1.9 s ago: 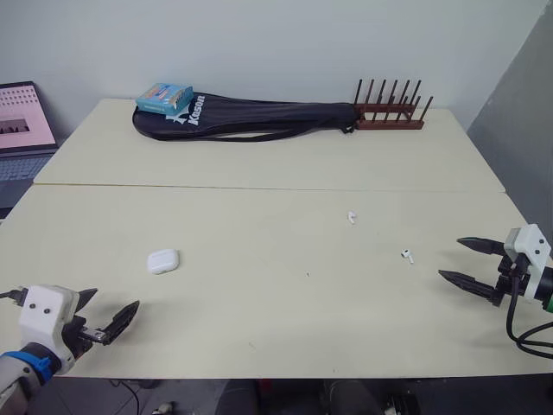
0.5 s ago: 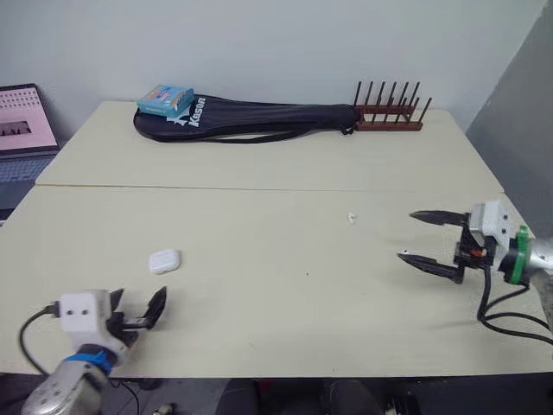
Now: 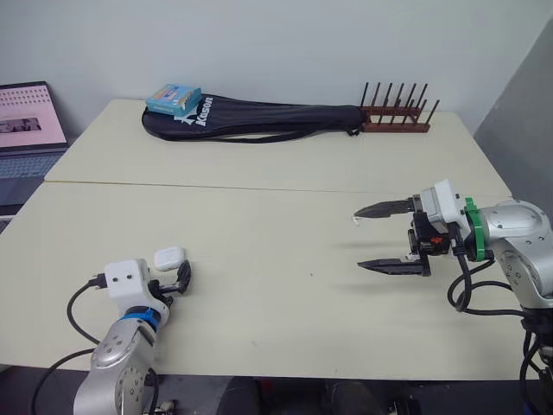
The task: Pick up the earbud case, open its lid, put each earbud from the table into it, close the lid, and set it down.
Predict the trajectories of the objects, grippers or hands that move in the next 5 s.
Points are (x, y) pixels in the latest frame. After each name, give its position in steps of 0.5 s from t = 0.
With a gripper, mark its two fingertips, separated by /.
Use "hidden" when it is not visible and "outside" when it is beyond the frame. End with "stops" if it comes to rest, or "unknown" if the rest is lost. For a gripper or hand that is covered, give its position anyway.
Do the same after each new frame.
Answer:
white earbud case: (169, 259) (190, 260) (211, 262) (292, 274) (316, 276) (318, 275) (319, 275) (334, 274) stops
left gripper: (149, 264)/(187, 259) (172, 261)/(207, 260) (196, 257)/(228, 261) (291, 257)/(307, 286) (320, 256)/(329, 292) (323, 254)/(330, 292) (319, 249)/(330, 295) (304, 252)/(315, 294) (312, 253)/(321, 293) (318, 258)/(326, 289) (322, 264)/(329, 283)
right gripper: (353, 214)/(357, 264) (352, 218)/(355, 265) (350, 221)/(353, 266) (346, 254)/(341, 286) (330, 270)/(322, 293) (322, 273)/(316, 288) (320, 275)/(315, 287) (336, 269)/(334, 284) (335, 266)/(334, 283) (333, 265)/(333, 286) (333, 264)/(334, 290)

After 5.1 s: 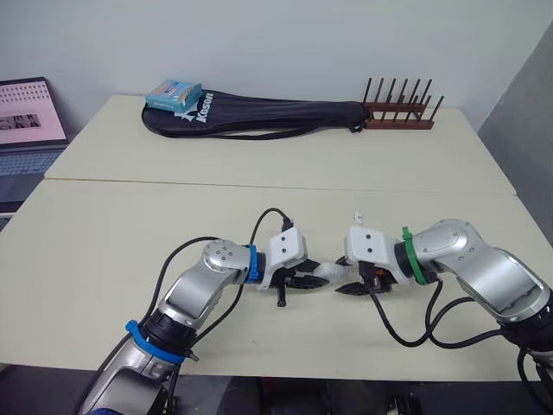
white earbud case: (330, 273) (312, 272) (320, 274) (321, 276) (287, 239) (267, 233) (247, 227) (250, 226) (251, 226) (246, 233) (241, 241)
white earbud: (358, 218) (358, 218) (358, 218) hidden (361, 217) (358, 217) (354, 218) (357, 218) hidden hidden (423, 322)
left gripper: (323, 265)/(330, 282) (309, 268)/(316, 281) (314, 271)/(323, 284) (316, 277)/(324, 291) (284, 243)/(293, 251) (265, 237)/(275, 244) (245, 232)/(257, 237) (247, 231)/(258, 236) (248, 231)/(259, 236) (244, 238)/(255, 244) (239, 246)/(251, 252)
right gripper: (333, 264)/(334, 290) (337, 249)/(342, 286) (319, 240)/(321, 278) (319, 228)/(319, 265) (391, 223)/(379, 257) (394, 221)/(375, 249) (398, 219)/(372, 242) (361, 212)/(338, 221) (358, 214)/(349, 221) (382, 262)/(380, 270) (407, 309)/(411, 320)

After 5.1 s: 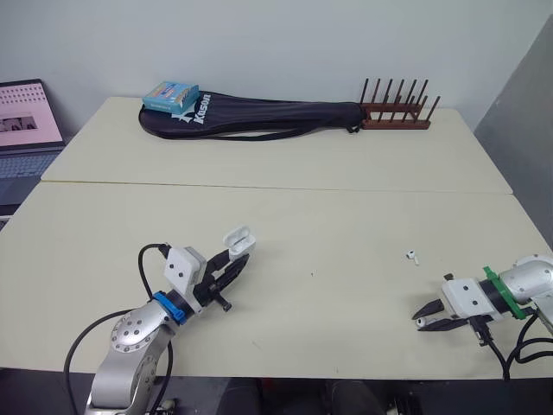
white earbud case: (240, 243) (243, 246) (246, 248) (251, 246) (258, 237) (265, 227) (277, 214) (277, 214) (277, 215) stops
white earbud: (423, 322) (424, 323) (425, 324) (412, 309) (379, 270) (346, 231) (289, 190) (277, 208) (272, 213) (271, 218) (271, 222)
left gripper: (239, 247)/(250, 253) (241, 250)/(253, 256) (244, 253)/(256, 259) (249, 251)/(261, 257) (256, 241)/(268, 247) (264, 232)/(276, 238) (276, 220)/(288, 225) (276, 220)/(288, 227) (276, 221)/(288, 229) stops
right gripper: (412, 318)/(417, 329) (413, 313)/(418, 334) (414, 308)/(419, 338) (403, 292)/(406, 323) (372, 259)/(373, 280) (342, 226)/(340, 236) (289, 182)/(283, 191) (278, 201)/(270, 209) (272, 206)/(265, 215) (317, 212)/(304, 230) (367, 222)/(348, 247)

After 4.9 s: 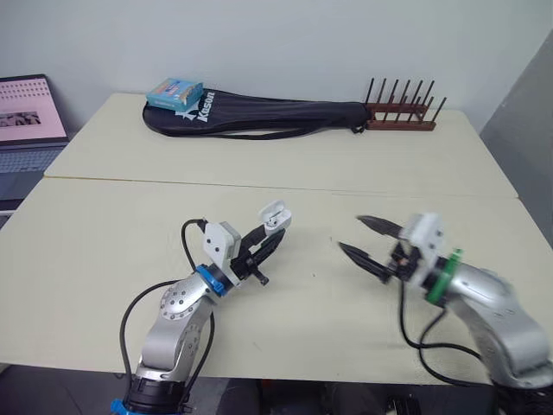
white earbud case: (276, 218) (274, 218) (272, 218) (276, 220) (274, 223) (275, 228) (275, 234) (274, 240) (276, 240) stops
white earbud: (271, 222) (270, 222) (269, 222) (272, 224) (270, 227) (272, 233) (272, 239) (271, 244) (273, 245) stops
white earbud: hidden hidden (412, 257) (417, 259) (418, 259) (417, 280) (424, 302) (439, 320) stops
left gripper: (273, 223)/(285, 229) (272, 223)/(284, 229) (270, 223)/(283, 229) (273, 225)/(285, 231) (271, 227)/(283, 233) (272, 233)/(284, 239) (273, 239)/(285, 245) (273, 244)/(285, 250) (274, 245)/(286, 251) stops
right gripper: (356, 217)/(338, 242) (411, 243)/(387, 268) (466, 268)/(435, 293) (426, 237)/(396, 252) (426, 247)/(401, 259) (414, 273)/(406, 284) (413, 298)/(417, 309) (427, 316)/(433, 329) (430, 311)/(436, 329) (432, 306)/(439, 330) (433, 312)/(436, 324)

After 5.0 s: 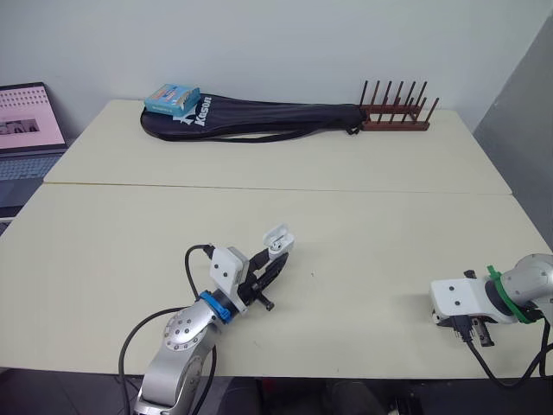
white earbud case: (279, 241) (282, 236) (293, 222) (294, 223) (295, 224) (296, 225) (298, 226) stops
white earbud: (276, 246) (278, 240) (289, 227) (290, 228) (291, 229) (292, 230) stops
white earbud: (438, 318) (380, 254) (311, 206) (304, 214) (302, 218) (304, 218) (305, 219) stops
left gripper: (276, 246)/(289, 252) (279, 241)/(291, 247) (290, 227)/(303, 234) (292, 229)/(305, 236) (293, 230)/(306, 237) (294, 231)/(307, 238) stops
right gripper: (433, 312)/(436, 324) (378, 247)/(376, 260) (309, 198)/(304, 209) (304, 206)/(298, 218) (303, 210)/(296, 223) (305, 211)/(298, 224) (306, 212)/(300, 225) (307, 212)/(300, 224) (308, 212)/(300, 223) (308, 211)/(301, 222) (310, 211)/(300, 233)

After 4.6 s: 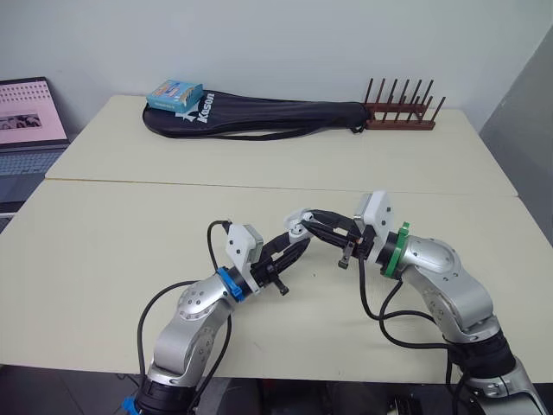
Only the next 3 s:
white earbud case: (300, 226) (301, 227) (306, 232) (327, 252) (347, 271) (347, 270) (337, 269)
white earbud: (296, 230) (296, 231) (301, 235) (321, 253) (340, 271) hidden hidden
white earbud: (308, 219) (309, 223) (314, 230) (335, 251) (356, 272) hidden hidden
left gripper: (297, 231)/(310, 239) (298, 232)/(310, 240) (302, 237)/(314, 245) (322, 255)/(331, 267) (342, 272)/(349, 288) (342, 268)/(350, 282) (334, 270)/(341, 278)
right gripper: (308, 211)/(301, 222) (311, 210)/(299, 235) (316, 214)/(303, 246) (335, 232)/(329, 250) (353, 250)/(354, 254) (366, 265)/(366, 270) (370, 265)/(371, 269)

